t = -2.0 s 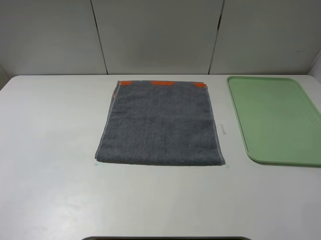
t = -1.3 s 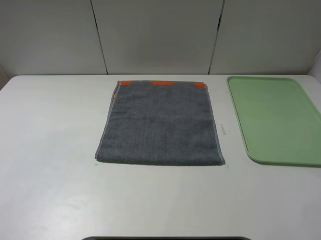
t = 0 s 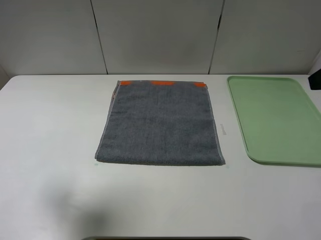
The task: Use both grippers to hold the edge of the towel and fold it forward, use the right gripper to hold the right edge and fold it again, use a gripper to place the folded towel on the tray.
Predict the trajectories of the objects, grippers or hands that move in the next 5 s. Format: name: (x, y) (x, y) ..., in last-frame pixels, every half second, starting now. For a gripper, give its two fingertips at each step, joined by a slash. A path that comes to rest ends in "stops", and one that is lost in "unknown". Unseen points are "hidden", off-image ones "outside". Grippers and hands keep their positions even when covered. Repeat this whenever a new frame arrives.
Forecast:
left gripper: outside (80, 136)/(77, 115) (91, 145)/(88, 124) (100, 154)/(98, 135) (105, 158)/(102, 143) (110, 163)/(108, 149) (110, 167)/(109, 153) (110, 170)/(109, 156) (112, 164)/(111, 152) (112, 156)/(112, 152) (112, 155)/(112, 152)
right gripper: (311, 89)/(317, 80) (248, 108)/(259, 97) (209, 136)/(218, 122) (204, 153)/(209, 137) (207, 157)/(208, 144) (207, 167)/(204, 154) (207, 175)/(205, 160) (206, 177)/(205, 161) (207, 175)/(205, 163) (208, 164)/(207, 160) (209, 163)/(207, 159)

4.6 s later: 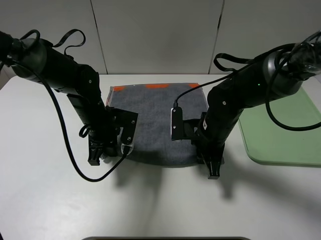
gray towel with orange pattern: (159, 125) (159, 125) (160, 125) (162, 125) (163, 128) (163, 133) (163, 137) (164, 139) (165, 139) (165, 137) (166, 135)
left gripper: (112, 155)/(112, 152) (112, 155)/(112, 152) (107, 152)/(108, 149) (103, 149)/(104, 146) (99, 148)/(100, 145) (96, 150)/(97, 146) (92, 151)/(94, 147) (95, 146)/(96, 143) (101, 133)/(103, 130) (102, 132)/(103, 129) (110, 129)/(112, 126)
right gripper: (209, 163)/(207, 160) (209, 162)/(207, 159) (214, 157)/(212, 153) (219, 151)/(217, 147) (225, 149)/(223, 145) (231, 150)/(230, 145) (238, 150)/(236, 145) (241, 148)/(239, 144) (230, 136)/(229, 131) (213, 118)/(213, 114) (210, 113)/(210, 109)

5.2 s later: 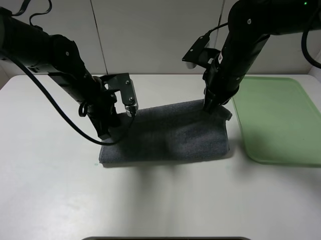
left gripper: (113, 128)/(115, 125) (114, 123)/(115, 120) (114, 119)/(116, 116) (115, 123)/(117, 111) (118, 124)/(116, 110) (107, 98)/(97, 78) (70, 100)/(64, 85) (35, 107)/(36, 98) outside outside outside
right gripper: (209, 110)/(209, 107) (208, 111)/(208, 108) (207, 112)/(208, 108) (202, 111)/(201, 100) (198, 107)/(195, 94) (198, 114)/(208, 101) (198, 121)/(221, 107) (197, 127)/(231, 111) (194, 124)/(228, 109) (191, 121)/(225, 107) (190, 119)/(226, 108)

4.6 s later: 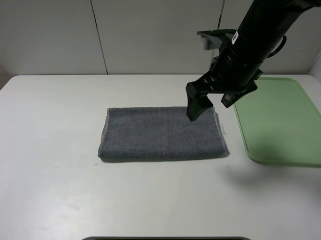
gray towel with orange pattern: (162, 134) (162, 134) (162, 134) (162, 134) (162, 134) (162, 134) (164, 134) (168, 134) (180, 133) (197, 132) (198, 133)
right gripper: (191, 121)/(225, 107) (190, 119)/(226, 108) (185, 121)/(221, 112) (186, 123)/(219, 116) (191, 129)/(222, 124) (195, 135)/(223, 131) (202, 134)/(221, 132) (210, 131)/(214, 130) (220, 124)/(224, 122) (233, 118)/(236, 116) (221, 118)/(224, 116)

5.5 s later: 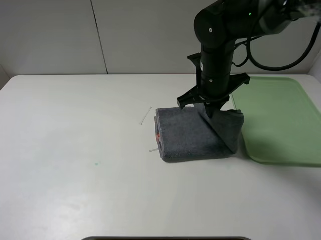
gray towel with orange pattern: (198, 134) (190, 134) (184, 135) (182, 134) (182, 134) (183, 134) (183, 134) (183, 134) (189, 132) (195, 129) (201, 127)
right gripper: (209, 118)/(212, 116) (192, 121)/(197, 119) (178, 123)/(185, 120) (174, 123)/(189, 119) (169, 124)/(197, 118) (178, 123)/(212, 115) (196, 127)/(228, 117) (195, 134)/(224, 125) (202, 129)/(222, 123) (209, 124)/(221, 120) (216, 119)/(219, 118)

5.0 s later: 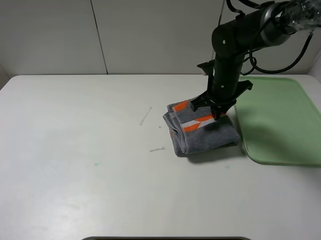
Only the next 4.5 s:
gray towel with orange pattern: (201, 127) (227, 119) (252, 111) (277, 103) (279, 106) stops
right gripper: (216, 119)/(219, 118) (241, 112)/(244, 110) (266, 105)/(269, 103) (291, 98)/(295, 96) (286, 95)/(309, 92) (282, 87)/(320, 83) (293, 62)/(320, 61) (317, 64)/(320, 63) outside outside

